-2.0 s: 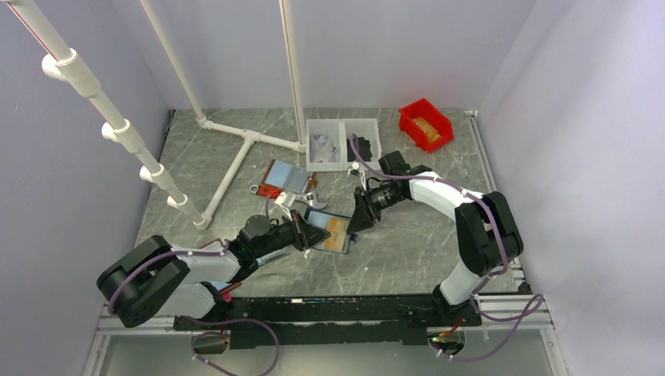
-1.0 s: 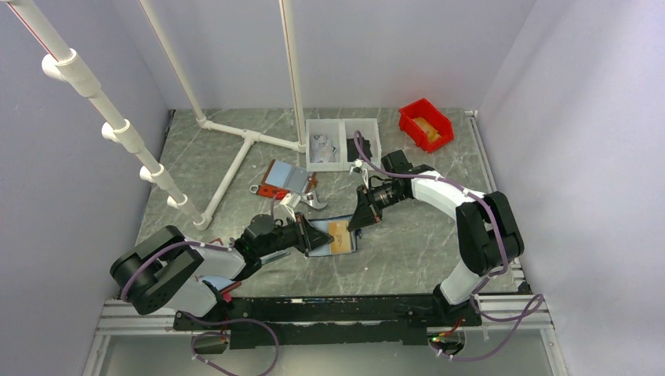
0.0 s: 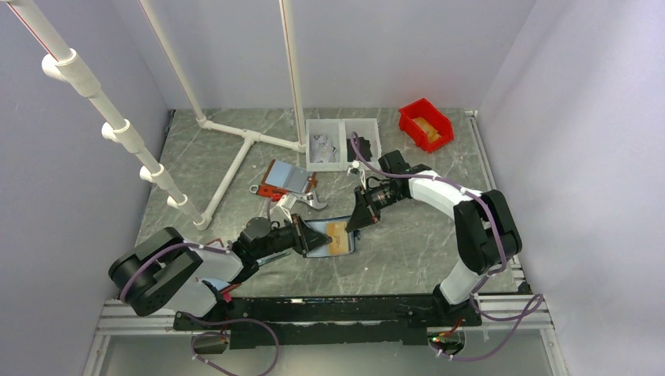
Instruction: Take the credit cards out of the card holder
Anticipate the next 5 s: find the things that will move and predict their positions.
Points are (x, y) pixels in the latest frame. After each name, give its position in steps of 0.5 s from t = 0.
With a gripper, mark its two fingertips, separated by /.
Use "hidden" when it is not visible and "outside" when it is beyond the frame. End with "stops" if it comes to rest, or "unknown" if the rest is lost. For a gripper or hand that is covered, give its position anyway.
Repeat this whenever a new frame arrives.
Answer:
dark blue card holder: (329, 237) (326, 237) (324, 237) (323, 240) (325, 245) (327, 248) stops
orange credit card: (338, 238) (336, 239) (334, 239) (332, 243) (331, 250) (332, 255) (332, 254) (332, 255) (331, 256) stops
robot's left gripper: (331, 238)/(331, 238) (329, 239)/(329, 239) (326, 239)/(326, 239) (324, 243)/(324, 243) (323, 248)/(323, 248) (326, 251)/(326, 251) (325, 251)/(325, 251) (325, 252)/(325, 252) (324, 253)/(324, 253) stops
robot's right gripper: (346, 229)/(347, 229) (346, 231)/(346, 230) (346, 232)/(346, 232) (349, 233)/(350, 231) (352, 248)/(349, 229) (349, 262)/(343, 246) (347, 257)/(345, 254) stops

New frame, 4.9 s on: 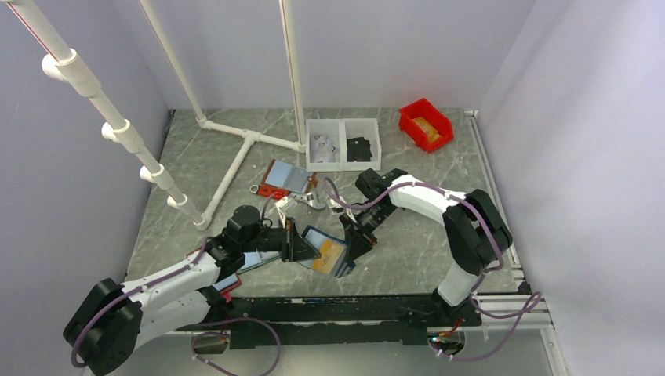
orange credit card: (327, 257) (321, 253) (312, 247) (314, 249) (324, 242) (329, 234) (340, 226) (352, 218) (364, 209) (404, 178) (432, 154)
robot's left gripper: (320, 254)/(320, 254) (314, 252)/(314, 252) (303, 244)/(303, 244) (306, 248)/(306, 248) (316, 241)/(316, 241) (321, 233)/(321, 233) (331, 225)/(331, 225) (337, 224)/(338, 225) (307, 212)/(324, 220) (295, 197)/(319, 211) (283, 204)/(306, 221)
robot's right gripper: (346, 261)/(345, 258) (345, 261)/(344, 258) (348, 262)/(347, 258) (355, 252)/(356, 241) (356, 242)/(353, 230) (353, 239)/(347, 229) (350, 235)/(346, 228) (348, 231)/(348, 230) (365, 216)/(365, 216) (404, 186)/(404, 186) (444, 152)/(445, 152)

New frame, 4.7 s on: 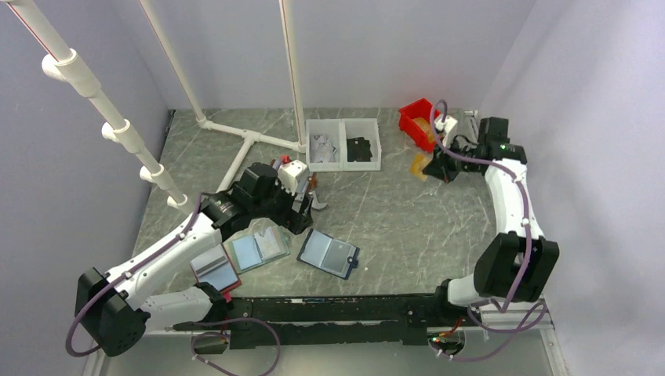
orange credit card: (420, 166) (438, 147) (453, 133) (452, 134) (445, 131) (435, 128) (429, 127) stops
robot's left gripper: (289, 205)/(312, 221) (282, 205)/(305, 222) (280, 205)/(304, 223) (279, 206)/(303, 224) (279, 207)/(302, 224) (277, 206)/(301, 223) (275, 205)/(299, 221) (275, 205)/(299, 221) (274, 203)/(298, 218) (284, 209)/(307, 219) (310, 247)/(333, 259)
robot's right gripper: (424, 171)/(424, 171) (447, 149)/(447, 149) (456, 139)/(456, 139) (456, 139)/(456, 139) (446, 135)/(446, 135) (434, 126)/(434, 126) (429, 131)/(432, 129) (437, 126)/(444, 123) (431, 132)/(440, 128) (399, 176)/(406, 168) (392, 207)/(398, 195)

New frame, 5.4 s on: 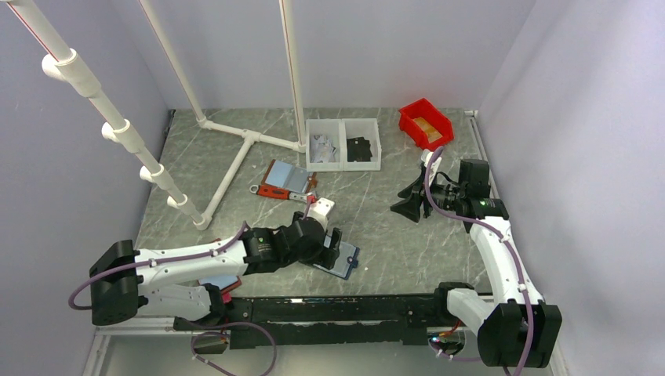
robot's left gripper: (313, 241)/(338, 253) (314, 245)/(339, 257) (320, 249)/(341, 260) (321, 252)/(341, 264) (322, 253)/(344, 265) (324, 255)/(345, 267) (330, 257)/(342, 264) (324, 254)/(335, 260) (298, 247)/(313, 250) (302, 246)/(325, 252) (317, 244)/(332, 247)
robot's right gripper: (391, 207)/(398, 194) (391, 207)/(398, 194) (391, 207)/(398, 195) (390, 207)/(397, 195) (390, 207)/(397, 195) (390, 207)/(397, 195) (390, 207)/(397, 195) (390, 207)/(396, 195) (390, 208)/(396, 195) (385, 212)/(390, 201) (364, 234)/(364, 232)

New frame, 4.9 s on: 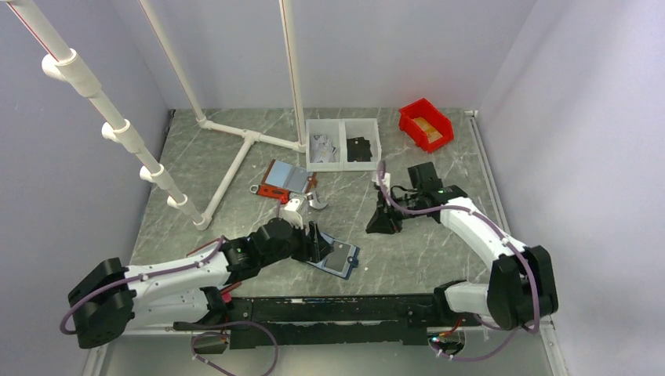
robot's left gripper: (316, 243)/(332, 247) (318, 244)/(332, 246) (318, 246)/(330, 248) (317, 250)/(328, 251) (318, 251)/(328, 252) (321, 251)/(330, 251) (323, 252)/(330, 251) (326, 252)/(332, 251) stops
robot's right gripper: (366, 230)/(367, 228) (351, 246)/(351, 246) (348, 257)/(348, 256) (349, 258)/(349, 258) (350, 259)/(350, 259) (350, 259)/(350, 259) (350, 259)/(350, 259) (351, 255)/(351, 254) stops

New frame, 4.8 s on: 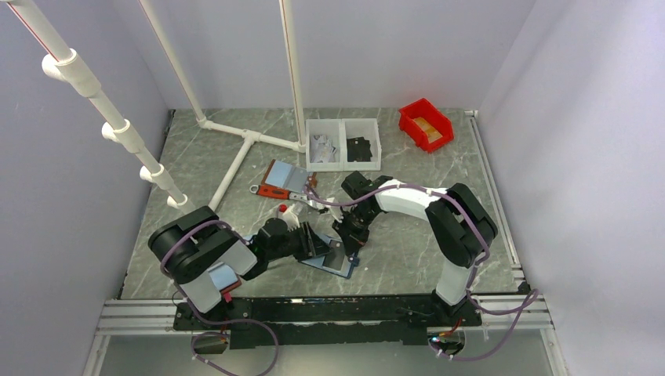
dark blue card holder: (328, 254) (327, 255) (324, 257) (320, 258) (320, 258) (321, 258) (320, 258) (318, 258) (315, 258) stops
dark grey credit card: (335, 256) (334, 256) (331, 257) (327, 258) (327, 258) (330, 258) (330, 258) (327, 258) (324, 258) (320, 259) (317, 258)
robot's left gripper: (328, 251)/(333, 249) (329, 251)/(329, 251) (324, 253)/(324, 253) (320, 254)/(320, 254) (320, 255)/(320, 255) (323, 255)/(324, 254) (324, 254)/(324, 254) (320, 254)/(320, 254) (313, 256)/(313, 256) (310, 255)/(310, 255) (308, 253)/(308, 253)

